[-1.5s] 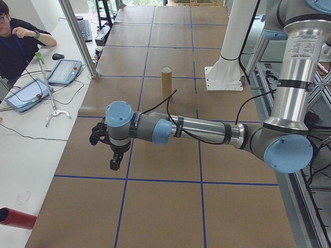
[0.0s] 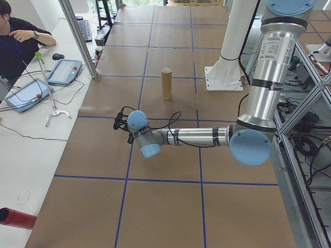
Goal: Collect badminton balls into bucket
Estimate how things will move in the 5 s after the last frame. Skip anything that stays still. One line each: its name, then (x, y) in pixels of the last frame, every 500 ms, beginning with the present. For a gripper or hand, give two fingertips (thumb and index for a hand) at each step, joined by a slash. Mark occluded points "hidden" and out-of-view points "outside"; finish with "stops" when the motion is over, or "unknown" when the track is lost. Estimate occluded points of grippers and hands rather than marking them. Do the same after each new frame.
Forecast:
white shuttlecock: hidden hidden hidden hidden hidden (143, 133) hidden hidden hidden hidden (152, 83)
black robot gripper: (129, 143)/(131, 141) (135, 140)/(137, 138) (140, 139)/(141, 136) (142, 138)/(143, 135) (142, 136)/(144, 134) (143, 135)/(144, 133) (143, 129)/(144, 127) (143, 123)/(144, 120) (144, 113)/(145, 111) (148, 96)/(149, 94) (152, 82)/(153, 80)
right-side human hand with wristwatch: (14, 31)/(9, 35) (14, 43)/(10, 48) (20, 53)/(18, 61) (25, 57)/(25, 65) (25, 55)/(25, 63) stops
left-side human hand with bare wrist: outside (9, 78)/(10, 83) (15, 75)/(15, 80) (22, 65)/(22, 70) (25, 50)/(27, 54) (29, 36)/(31, 39) (28, 31)/(28, 29) (24, 29)/(22, 21) (22, 28)/(17, 16) (21, 27)/(16, 18) (20, 27)/(15, 20)

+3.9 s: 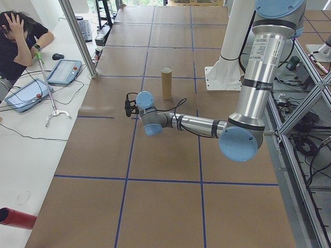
white shuttlecock: hidden hidden (151, 86) (156, 75) (161, 64) (163, 60) (164, 62) (164, 62) (164, 64) (165, 68) (166, 71)
black robot gripper: (143, 118)/(144, 116) (147, 101)/(148, 99) (151, 85)/(152, 83) (155, 74)/(156, 72) (159, 63)/(161, 60) (161, 59)/(163, 57) (162, 61)/(164, 58) (162, 62)/(164, 59) (161, 62)/(162, 59) (159, 62)/(160, 59) (157, 63)/(156, 59)
left-side human hand with bare wrist: (22, 28)/(18, 15) (21, 27)/(17, 17) (20, 27)/(15, 20) (20, 27)/(15, 20) (20, 27)/(14, 21) (17, 28)/(12, 22) (13, 29)/(8, 23) (16, 25)/(10, 23) (21, 24)/(14, 22) (25, 25)/(19, 22) (28, 26)/(23, 22)

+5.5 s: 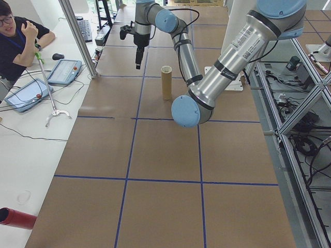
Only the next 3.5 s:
black robot gripper: (138, 69)/(139, 66) (132, 111)/(134, 108) (127, 153)/(129, 149) (128, 177)/(131, 174) (136, 185)/(138, 182) (143, 193)/(144, 189) (141, 188)/(142, 184) (139, 184)/(140, 180)
left-side human hand with bare wrist: (32, 25)/(27, 21) (27, 24)/(23, 20) (22, 22)/(18, 19) (19, 22)/(15, 19) (18, 23)/(14, 19) (17, 23)/(13, 19) (17, 15)/(13, 10) (17, 9)/(13, 3)

